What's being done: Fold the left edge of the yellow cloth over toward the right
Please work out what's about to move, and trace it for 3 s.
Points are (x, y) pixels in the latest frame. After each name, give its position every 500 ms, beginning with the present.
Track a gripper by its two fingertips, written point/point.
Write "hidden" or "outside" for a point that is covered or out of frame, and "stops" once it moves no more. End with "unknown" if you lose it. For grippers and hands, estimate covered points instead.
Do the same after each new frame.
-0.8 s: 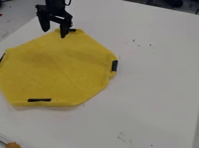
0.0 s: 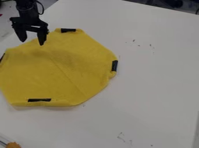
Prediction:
yellow cloth with black tape: (55, 69) (55, 69) (55, 69) (55, 69) (56, 68) (61, 67) (66, 67)
black robot gripper: (23, 42)/(41, 45) (9, 50)/(22, 53) (0, 57)/(10, 60) (0, 58)/(4, 59) (8, 50)/(11, 50) (27, 40)/(30, 40) (48, 37)/(51, 37)

